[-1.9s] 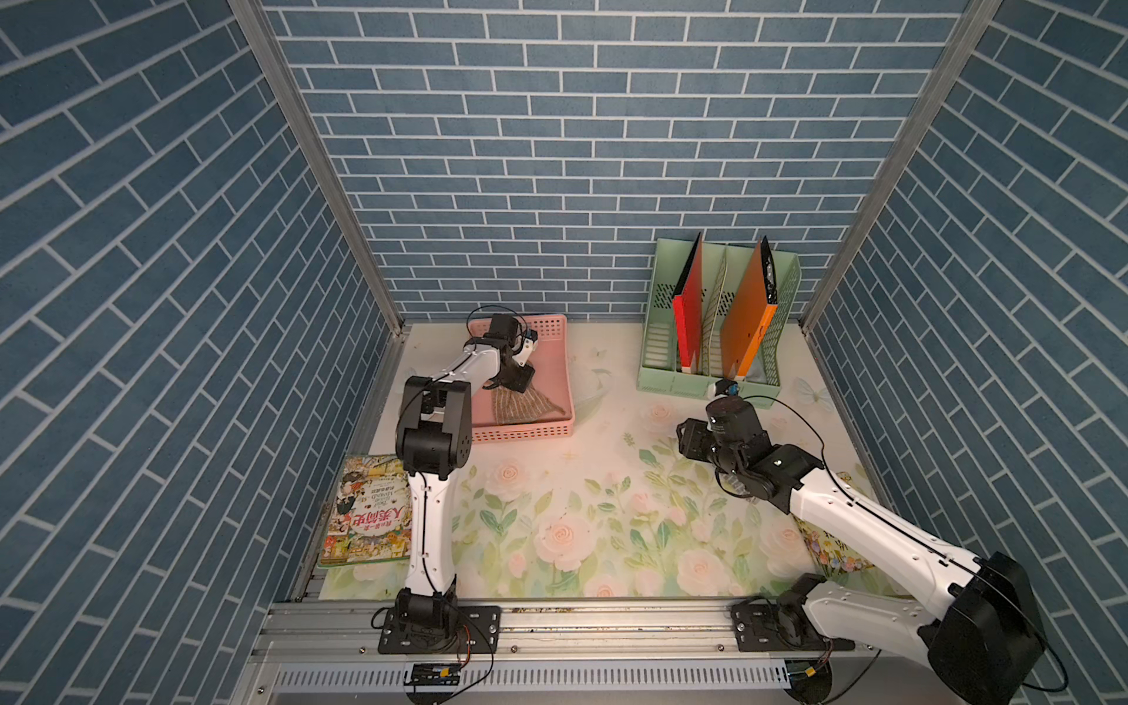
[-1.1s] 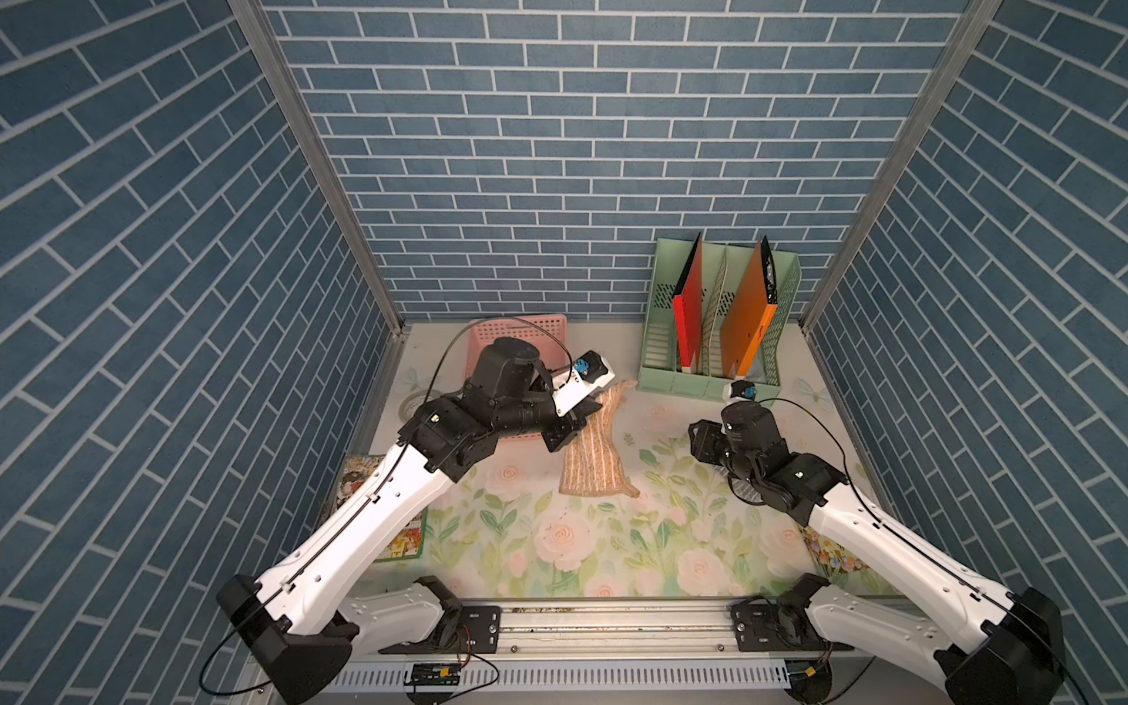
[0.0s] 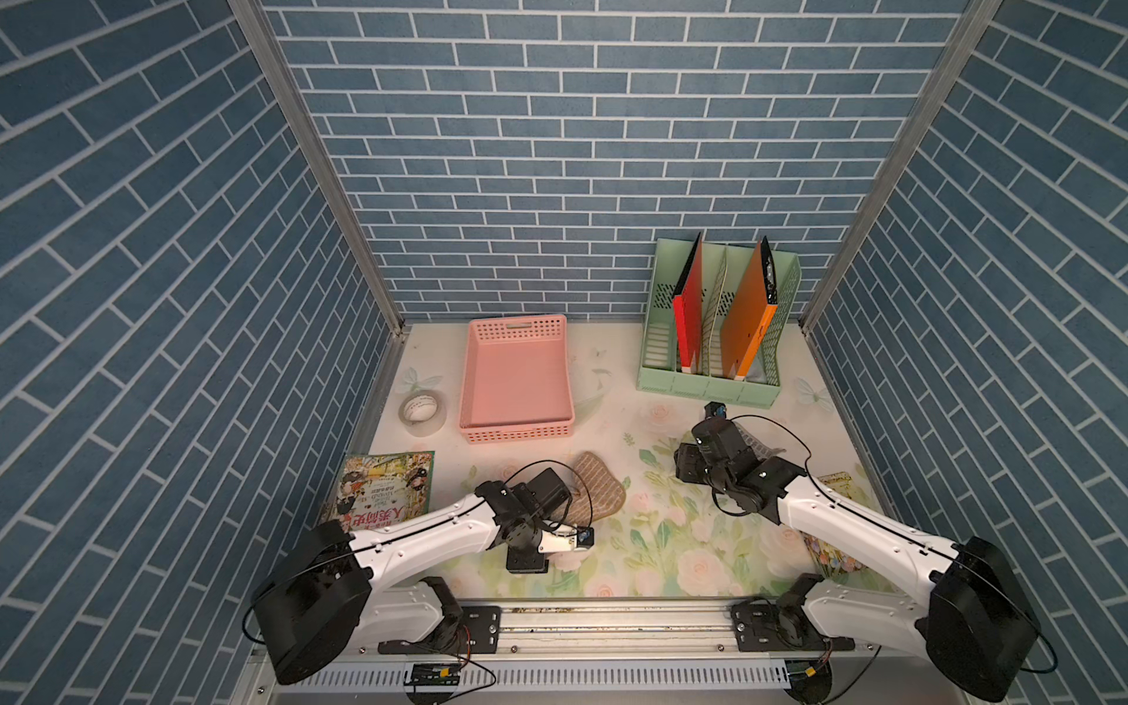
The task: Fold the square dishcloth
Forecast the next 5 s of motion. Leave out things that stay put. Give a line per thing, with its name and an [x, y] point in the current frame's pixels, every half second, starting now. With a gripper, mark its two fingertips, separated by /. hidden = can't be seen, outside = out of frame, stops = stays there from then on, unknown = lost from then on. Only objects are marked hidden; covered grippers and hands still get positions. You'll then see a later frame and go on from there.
brown striped dishcloth: [575, 502] [575, 502] [580, 500] [575, 491] [575, 493] [589, 493] [592, 518] [608, 448] [594, 508] [585, 499] [583, 491]
robot's left gripper: [542, 537]/[540, 568] [549, 543]/[549, 544] [565, 468]/[565, 471] [555, 458]/[555, 460] [552, 461]/[553, 464] [554, 491]/[555, 494] [553, 487]/[553, 490] [571, 433]/[572, 436] [535, 538]/[535, 540] [532, 523]/[532, 526] [536, 484]/[536, 486]
robot's right gripper: [675, 455]/[699, 458] [674, 455]/[698, 458] [653, 460]/[682, 459] [605, 505]/[636, 481] [610, 466]/[612, 465] [630, 493]/[631, 492] [653, 489]/[654, 489] [661, 448]/[662, 448] [634, 570]/[635, 569] [625, 540]/[625, 540] [623, 511]/[637, 499]

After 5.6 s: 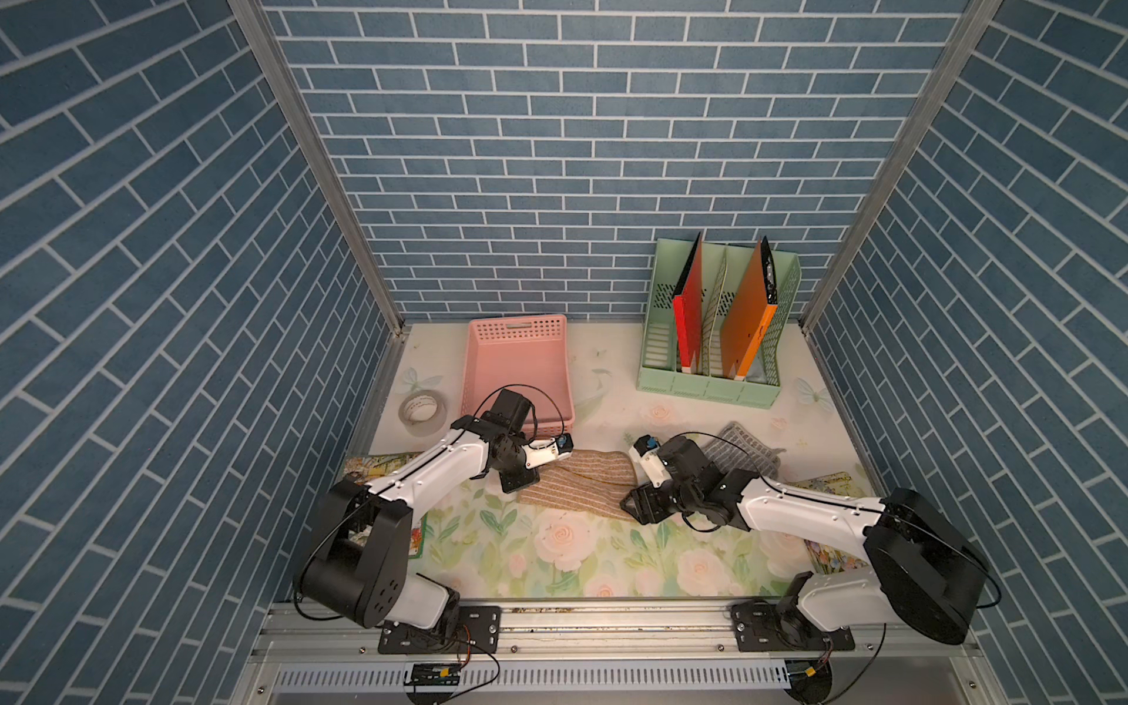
brown striped dishcloth: [580, 481] [580, 482] [580, 480] [578, 479] [578, 474] [579, 473] [583, 476] [604, 492] [609, 503] stops
robot's left gripper: [533, 473]/[533, 475] [532, 470]/[533, 472] [525, 481]/[525, 483] [530, 460]/[531, 462] [522, 442]/[530, 462] [522, 413]/[540, 445] [534, 459]/[546, 483] [552, 470]/[560, 495] [562, 441]/[572, 466] [556, 424]/[569, 452] [542, 429]/[556, 459]
robot's right gripper: [622, 505]/[642, 495] [627, 496]/[628, 496] [633, 483]/[633, 483] [626, 466]/[626, 465] [630, 466]/[633, 465] [624, 447]/[636, 443] [613, 464]/[614, 464] [637, 498]/[637, 498] [634, 527]/[634, 527] [609, 478]/[614, 477] [607, 459]/[608, 459]

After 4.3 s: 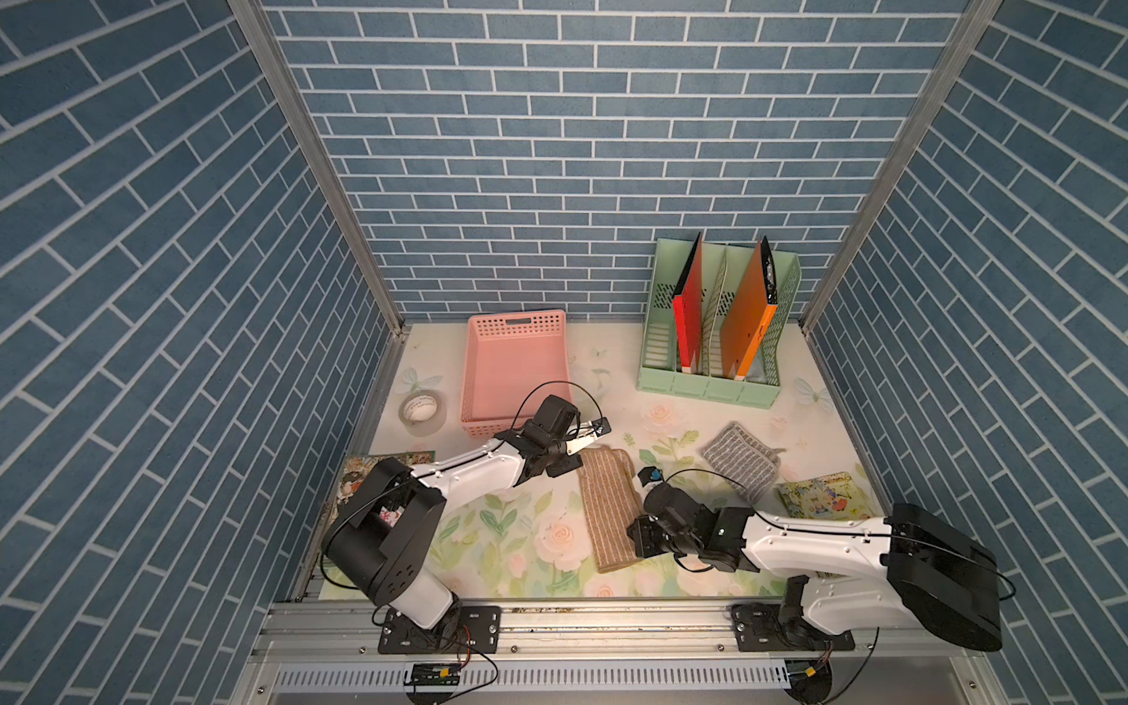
robot's left gripper: [564, 429]/[575, 456] [540, 423]/[555, 452] [565, 445]/[576, 473] [587, 430]/[598, 453] [587, 433]/[597, 457] [586, 434]/[596, 457] [575, 399]/[590, 425] [558, 428]/[572, 458] [573, 506]/[576, 537] [597, 541]/[593, 571] [595, 543]/[591, 573]
robot's right gripper: [628, 531]/[629, 531] [593, 461]/[596, 461] [613, 454]/[614, 454] [620, 465]/[622, 465] [609, 470]/[610, 470] [609, 486]/[610, 486] [596, 515]/[600, 514] [584, 522]/[592, 521] [602, 535]/[612, 533] [605, 463]/[616, 464] [599, 471]/[609, 472]

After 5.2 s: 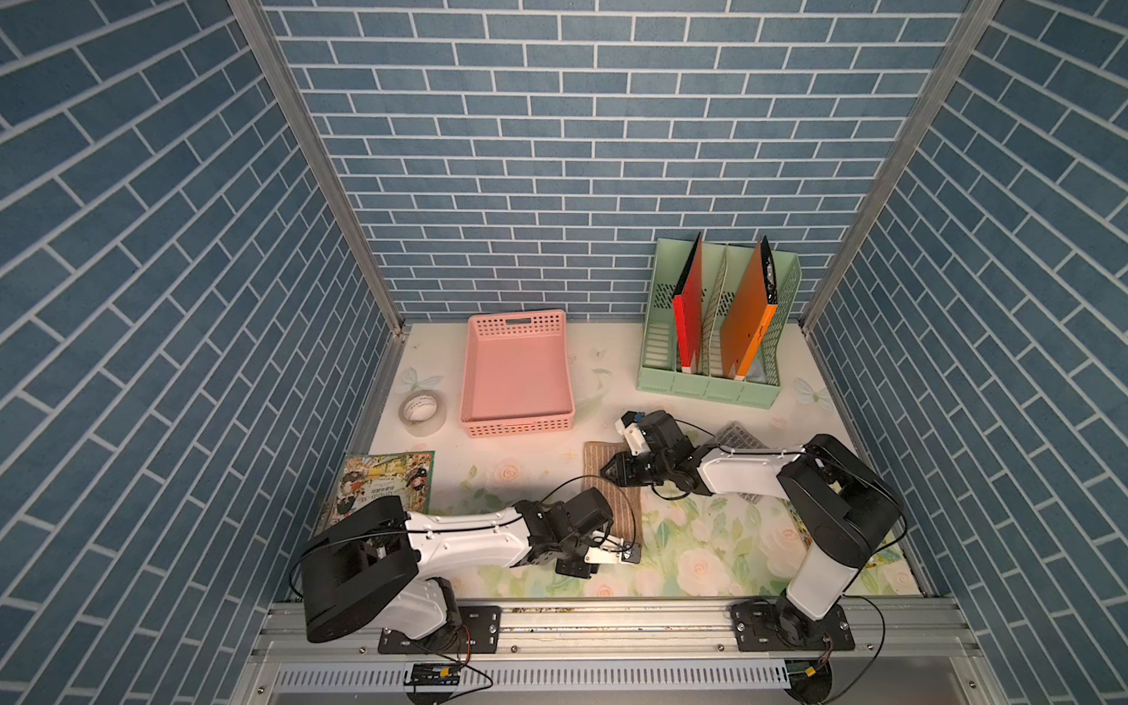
brown striped dishcloth: [612, 501] [612, 499] [611, 500] [610, 499] [609, 509] [609, 522] [613, 524] [613, 516] [613, 502] [619, 488] [620, 477]
robot's left gripper: [599, 541]/[596, 561] [592, 545]/[591, 550] [585, 545]/[580, 573] [596, 547]/[594, 557] [592, 546]/[591, 549] [588, 563]/[587, 566] [599, 550]/[598, 553] [605, 517]/[605, 520] [608, 494]/[608, 497] [614, 478]/[614, 480] [613, 471]/[613, 474]
robot's right gripper: [601, 473]/[610, 473] [602, 475]/[611, 475] [596, 478]/[605, 477] [595, 487]/[604, 486] [602, 491]/[611, 489] [609, 491]/[618, 488] [622, 481]/[632, 480] [628, 492]/[637, 492] [636, 475]/[645, 476] [654, 474]/[662, 474] [645, 480]/[658, 481]

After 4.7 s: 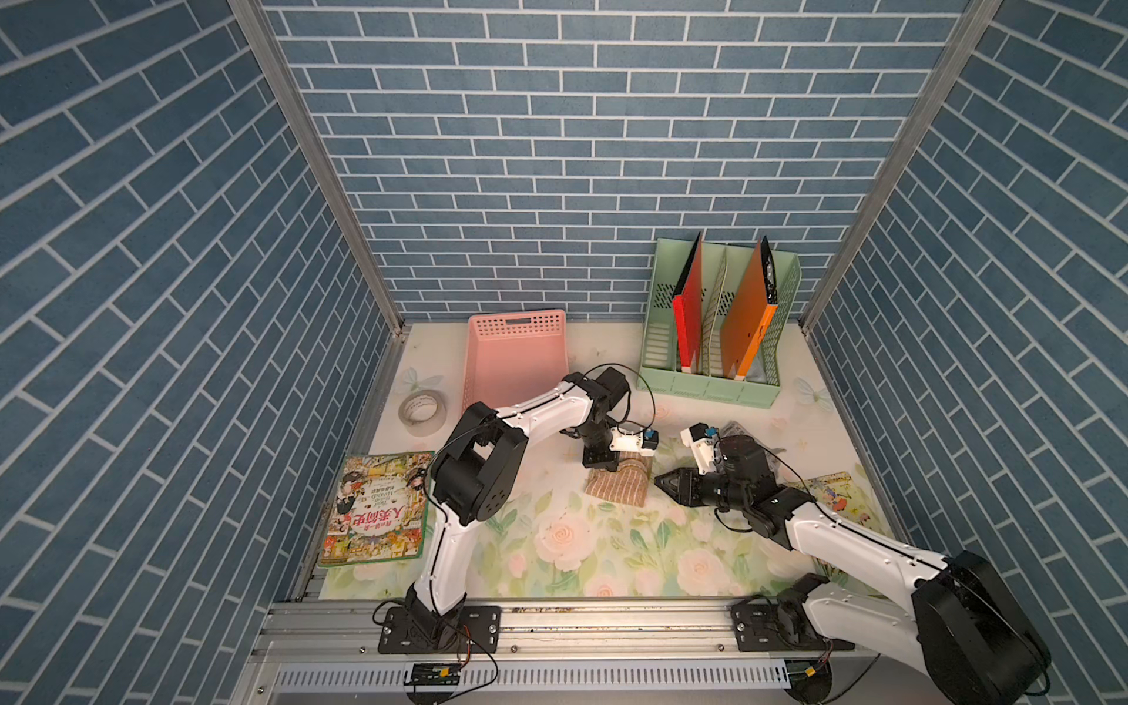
robot's left gripper: [613, 469]/[613, 471] [612, 472]/[612, 475] [612, 472]/[612, 475] [612, 471]/[612, 475] [618, 425]/[620, 440] [611, 440]/[614, 452] [609, 444]/[611, 456] [598, 405]/[602, 420] [606, 464]/[608, 476] stops
robot's right gripper: [655, 482]/[662, 482] [641, 475]/[656, 476] [629, 474]/[641, 473] [627, 478]/[629, 477] [627, 476]/[628, 476] [631, 470]/[631, 470] [633, 460]/[633, 460] [634, 460]/[634, 460] [633, 459]/[634, 459] [646, 435]/[656, 437] [632, 461]/[633, 462]

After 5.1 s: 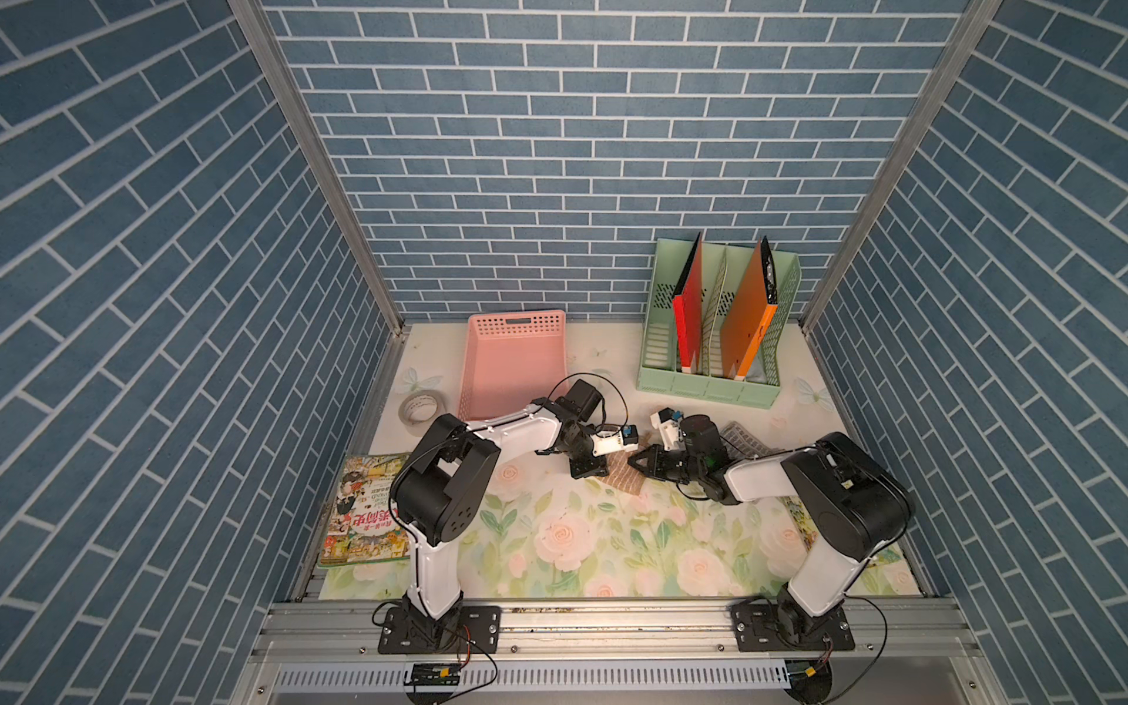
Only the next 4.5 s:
robot's left gripper: [603, 462]/[606, 474] [614, 415]/[617, 427] [609, 434]/[613, 443] [609, 434]/[612, 444] [608, 420]/[614, 436] [536, 374]/[566, 403] [474, 415]/[515, 428] [448, 417]/[492, 419] [438, 414]/[483, 412] [437, 413]/[481, 410]
robot's right gripper: [628, 461]/[629, 461] [624, 458]/[624, 458] [627, 457]/[627, 457] [624, 471]/[624, 471] [613, 462]/[613, 462] [594, 450]/[614, 453] [716, 410]/[763, 418] [766, 415]/[813, 430] [746, 422]/[792, 425] [748, 410]/[794, 413]

